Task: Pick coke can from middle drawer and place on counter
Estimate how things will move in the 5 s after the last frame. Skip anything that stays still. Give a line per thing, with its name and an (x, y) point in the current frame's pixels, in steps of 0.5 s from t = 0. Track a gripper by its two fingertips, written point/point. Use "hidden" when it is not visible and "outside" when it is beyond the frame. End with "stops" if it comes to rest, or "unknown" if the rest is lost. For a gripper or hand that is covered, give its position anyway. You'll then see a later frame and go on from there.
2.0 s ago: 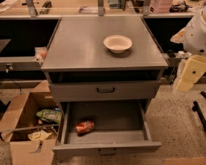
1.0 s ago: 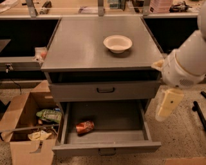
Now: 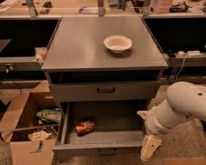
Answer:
robot gripper with yellow fingers: (137, 112)/(144, 160) (126, 110)/(129, 154) (116, 111)/(117, 150) (107, 112)/(105, 147) (98, 113)/(93, 144) (99, 112)/(93, 140) (100, 110)/(94, 136) (98, 110)/(91, 135) (94, 111)/(88, 134) (90, 112)/(85, 133) (86, 115)/(82, 133)

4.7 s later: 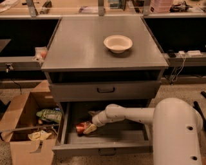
red coke can: (85, 127) (82, 128) (79, 128) (77, 127) (80, 125) (76, 115) (69, 102) (68, 95) (66, 76) (64, 63) (62, 51)
robot gripper with yellow fingers: (89, 112)/(84, 133) (85, 116)/(82, 133) (82, 119)/(79, 134) (80, 120)/(79, 134) (83, 118)/(80, 132) (77, 107)/(75, 123) (71, 92)/(70, 110) (71, 86)/(70, 104) (70, 67)/(68, 85) (69, 54)/(65, 72) (68, 42)/(62, 58)

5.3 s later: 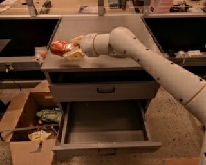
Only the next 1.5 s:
red coke can: (64, 49) (67, 48) (69, 48) (69, 47)
robot gripper with yellow fingers: (69, 42)/(63, 56) (73, 42)/(66, 54) (74, 42)/(68, 53) (74, 41)/(68, 52)

